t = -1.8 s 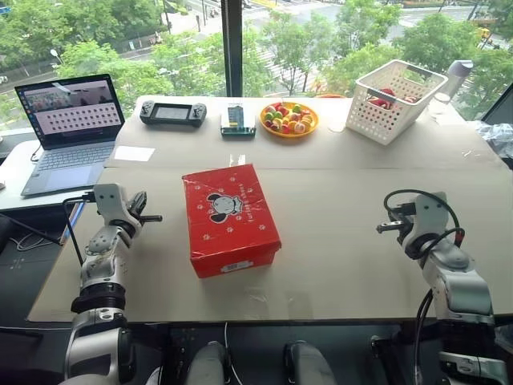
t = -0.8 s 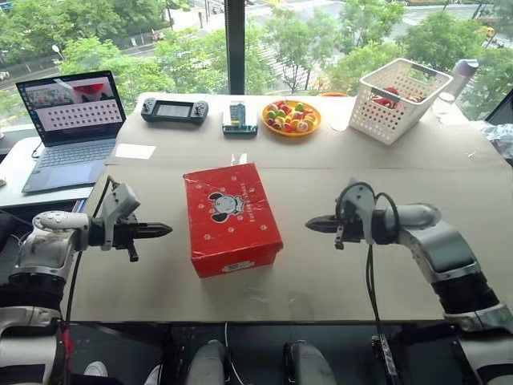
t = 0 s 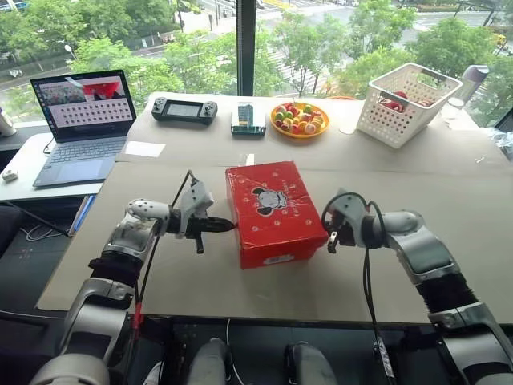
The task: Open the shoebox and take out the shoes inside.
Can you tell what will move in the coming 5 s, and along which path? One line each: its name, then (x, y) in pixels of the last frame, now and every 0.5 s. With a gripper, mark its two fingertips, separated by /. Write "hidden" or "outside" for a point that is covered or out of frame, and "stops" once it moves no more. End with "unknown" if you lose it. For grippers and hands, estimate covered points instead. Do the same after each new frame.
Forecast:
red shoebox with hinged lid: (274, 215) (276, 214) (278, 214) (278, 209) (275, 201) (262, 204) (252, 211) (252, 211) (252, 211) (253, 212) (255, 217)
left gripper: (236, 225)/(235, 227) (221, 229)/(220, 232) (206, 234)/(205, 237) (207, 259)/(206, 262) (207, 269)/(205, 272) (199, 254)/(197, 258) (183, 194)/(181, 197) (201, 197)/(200, 199) (208, 199)/(208, 202) stops
right gripper: (316, 225)/(317, 228) (317, 224)/(317, 227) (317, 222)/(317, 226) (314, 212)/(314, 216) (288, 168)/(289, 171) (300, 130)/(301, 133) (317, 149)/(318, 152) (282, 191)/(281, 196) (286, 192)/(282, 201) (290, 189)/(285, 200) (291, 184)/(288, 192)

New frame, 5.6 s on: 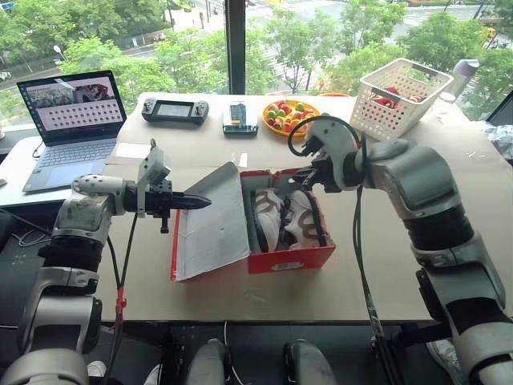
red shoebox with hinged lid: (258, 222) (258, 222) (258, 222) (257, 223) (256, 223) (256, 224) (253, 227) (255, 224) (255, 213) (245, 207) (250, 194)
white sneaker: (304, 221) (305, 222) (305, 222) (303, 223) (302, 223) (301, 224) (298, 226) (297, 227) (294, 222) (281, 214) (268, 187)
white sneaker: (268, 220) (268, 220) (268, 220) (266, 220) (265, 221) (265, 221) (263, 223) (263, 220) (268, 212) (258, 206) (236, 194)
left gripper: (212, 201)/(211, 203) (212, 205)/(211, 207) (213, 206)/(212, 208) (213, 203)/(212, 206) (213, 201)/(212, 204) (213, 201)/(212, 203) (214, 200)/(213, 202) (217, 198)/(216, 200) (219, 195)/(218, 198) (214, 189)/(214, 192) (215, 190)/(215, 192)
right gripper: (291, 178)/(291, 182) (297, 193)/(296, 201) (298, 200)/(293, 208) (302, 195)/(303, 203) (301, 195)/(301, 202) (297, 199)/(292, 205) (295, 202)/(291, 208) (286, 206)/(284, 212) (280, 205)/(280, 211) (275, 201)/(276, 206) (270, 162)/(271, 167)

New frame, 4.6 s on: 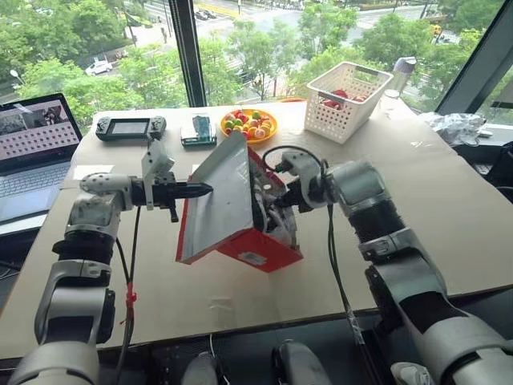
red shoebox with hinged lid: (242, 206) (252, 191) (261, 211) (259, 215) (252, 214) (257, 214) (257, 213) (261, 212) (257, 212) stops
white sneaker: (277, 213) (265, 180) (305, 200) (325, 162) (394, 210) (399, 207) stops
white sneaker: (256, 205) (232, 192) (269, 204) (269, 215) (261, 215) (265, 214) (266, 213) (270, 211) (265, 209) (260, 206) (298, 139)
left gripper: (213, 188)/(212, 191) (216, 190)/(215, 193) (217, 192)/(216, 194) (219, 192)/(218, 195) (220, 196)/(220, 198) (222, 197)/(222, 199) (225, 199)/(224, 202) (219, 201)/(219, 203) stops
right gripper: (274, 200)/(275, 205) (269, 152)/(270, 158) (310, 176)/(311, 180) (330, 140)/(331, 144) (401, 197)/(401, 201) (432, 184)/(443, 196) (311, 174)/(313, 183) (281, 189)/(278, 195) (272, 195)/(271, 201) (263, 201)/(263, 208) (300, 140)/(300, 145)

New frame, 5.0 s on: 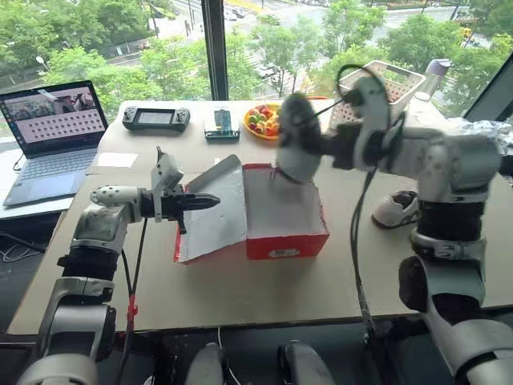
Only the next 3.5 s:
white sneaker: (298, 139) (454, 184) (451, 205) (443, 219) (440, 225) stops
left gripper: (220, 200)/(220, 202) (224, 199)/(223, 201) (225, 194)/(224, 197) (226, 188)/(226, 190) (227, 190)/(226, 193) (208, 192)/(206, 194) (133, 185)/(129, 186) (111, 213)/(107, 213)
right gripper: (300, 140)/(300, 145) (457, 184)/(455, 190) (454, 205)/(451, 210) (447, 217)/(444, 223) (442, 213)/(441, 224) (435, 189)/(440, 209) (388, 201)/(382, 207) (374, 217)/(366, 216)

